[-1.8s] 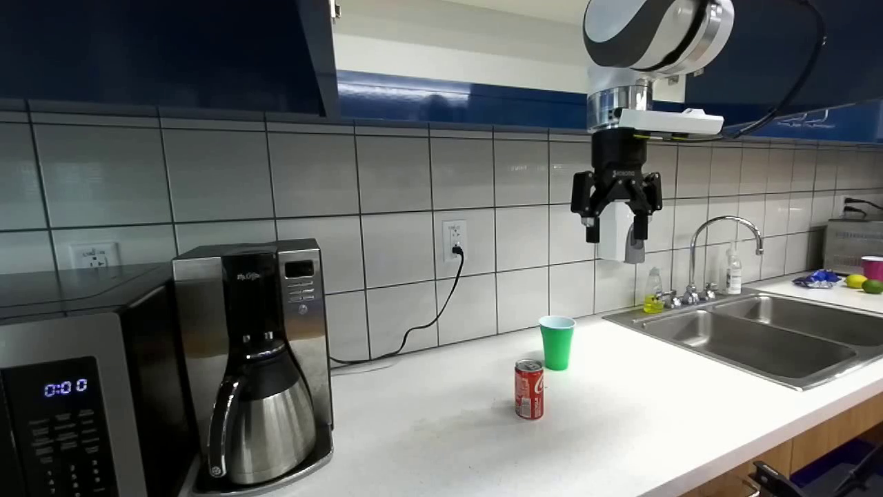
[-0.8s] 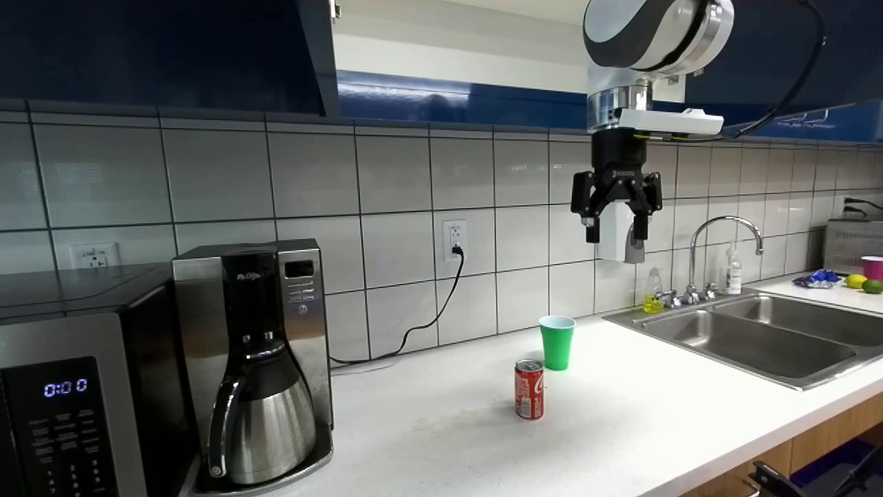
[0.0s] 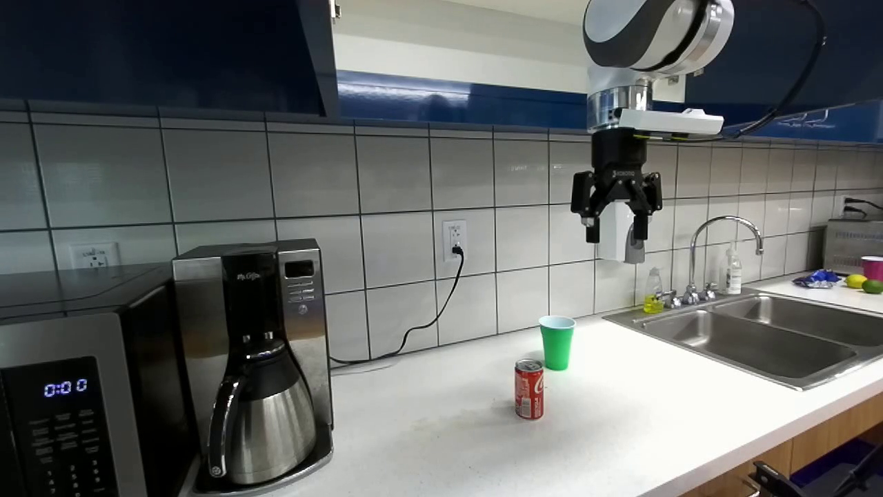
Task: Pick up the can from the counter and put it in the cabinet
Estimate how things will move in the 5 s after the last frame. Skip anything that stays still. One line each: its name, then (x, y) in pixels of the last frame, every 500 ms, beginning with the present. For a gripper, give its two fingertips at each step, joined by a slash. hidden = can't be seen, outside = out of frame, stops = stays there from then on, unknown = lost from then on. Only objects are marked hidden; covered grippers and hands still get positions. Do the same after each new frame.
gripper: (638, 239)/(596, 243) (638, 239)/(596, 243) (638, 239)/(596, 243) (637, 251)/(596, 256) (627, 278)/(588, 287) (613, 308)/(576, 319) (596, 336)/(561, 350) (584, 361)/(550, 376) (571, 375)/(537, 390) (560, 369)/(527, 385) (551, 375)/(518, 391)

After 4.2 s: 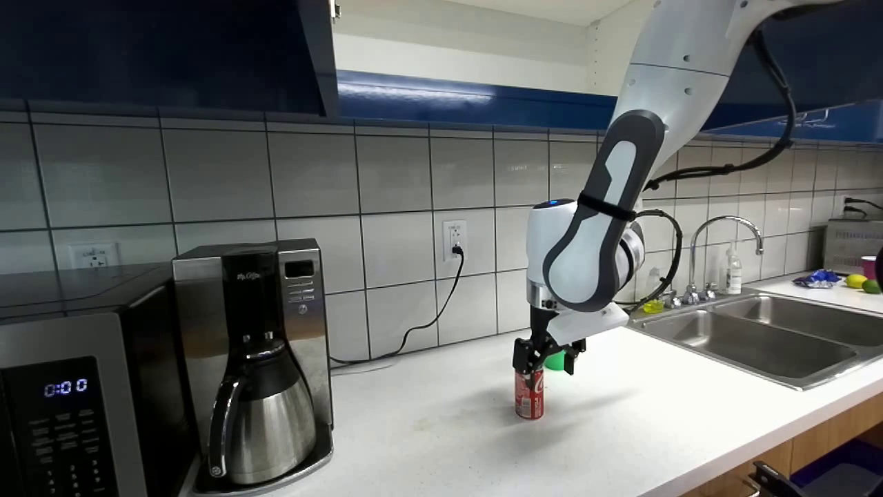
red soda can: (530, 389) (530, 389) (530, 388) (531, 387) (530, 385) (526, 380) (524, 365) (523, 347) (524, 322) (524, 297) (527, 266)
gripper: (566, 372)/(532, 387) (556, 371)/(523, 387) (548, 372)/(515, 388) (539, 373)/(517, 384) (537, 373)/(516, 383) (534, 369)/(512, 379) (532, 354)/(509, 363) (530, 336)/(506, 345) (527, 314)/(502, 322) (533, 285)/(507, 292) (537, 257)/(511, 264)

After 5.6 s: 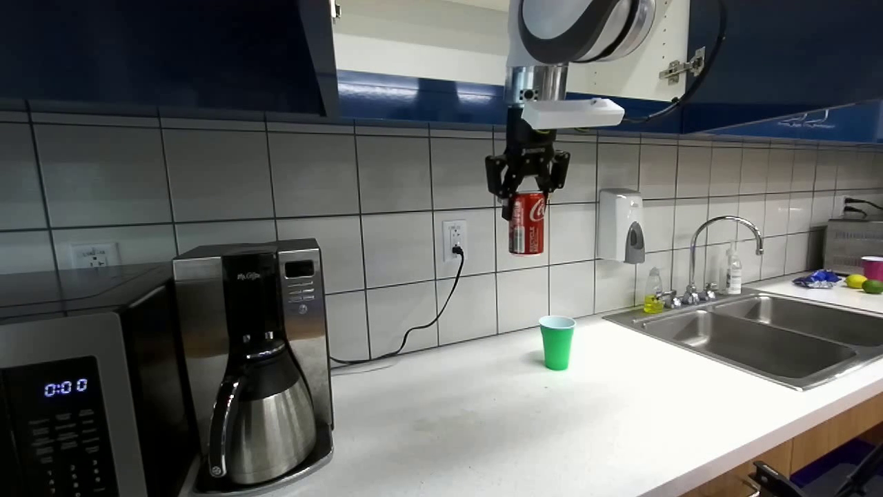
red soda can: (527, 224) (530, 194) (532, 167) (527, 134) (523, 109) (518, 84) (512, 66) (505, 48) (499, 36) (492, 25) (484, 21)
gripper: (537, 213)/(509, 219) (540, 186)/(511, 190) (543, 160)/(513, 163) (538, 127)/(507, 129) (534, 102)/(503, 102) (531, 79)/(500, 78) (526, 61)/(495, 60) (518, 44)/(486, 42) (513, 31)/(481, 27) (506, 19)/(475, 14) (497, 14)/(466, 8)

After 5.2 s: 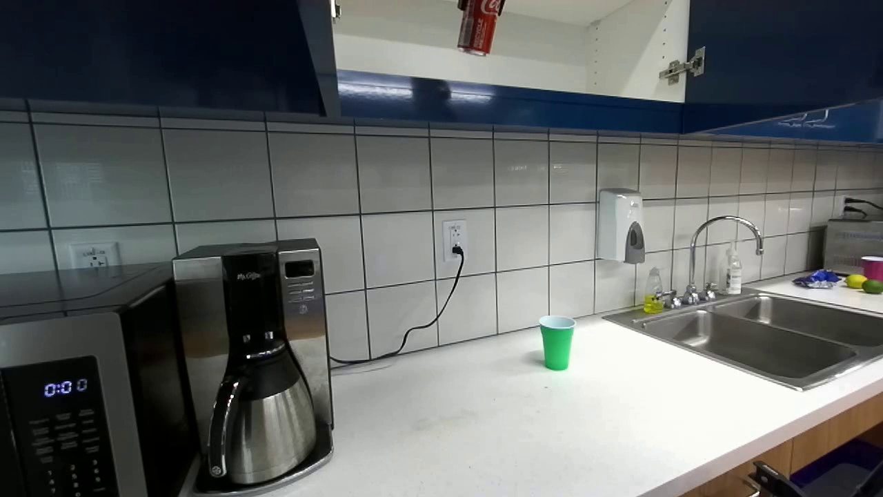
red soda can: (480, 19) (475, 28) (469, 44) (468, 51) stops
gripper: (494, 15)/(464, 10) (488, 26)/(458, 22) (482, 43)/(453, 40) (482, 50)/(453, 47) (483, 50)/(455, 48) (484, 51)/(455, 49) (484, 51)/(455, 50) (486, 55)/(453, 54) (491, 61)/(448, 60) (491, 57)/(448, 57) (489, 49)/(446, 47)

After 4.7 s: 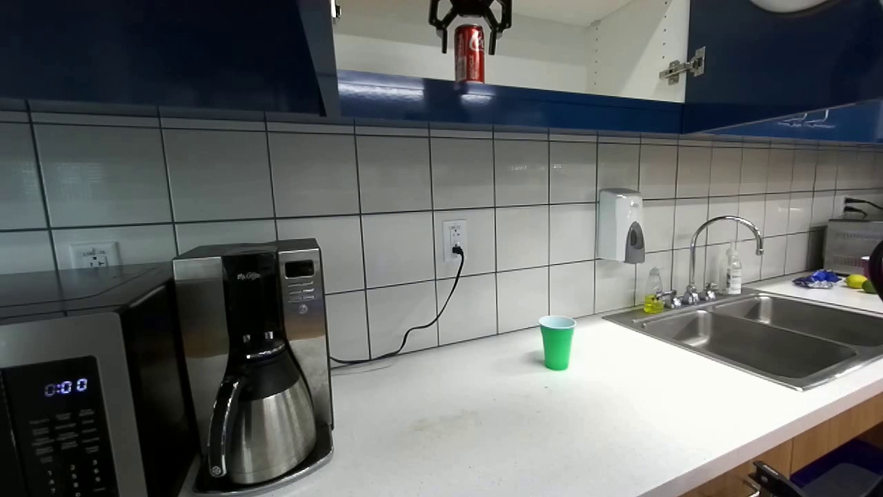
gripper: (489, 54)/(446, 54) (490, 46)/(447, 44) (498, 36)/(453, 34) (505, 20)/(458, 18) (515, 17)/(467, 13) (544, 29)/(494, 26) (572, 65)/(520, 64) (577, 104)/(527, 103) (577, 143)/(529, 145) (579, 164)/(532, 167) (579, 169)/(533, 173)

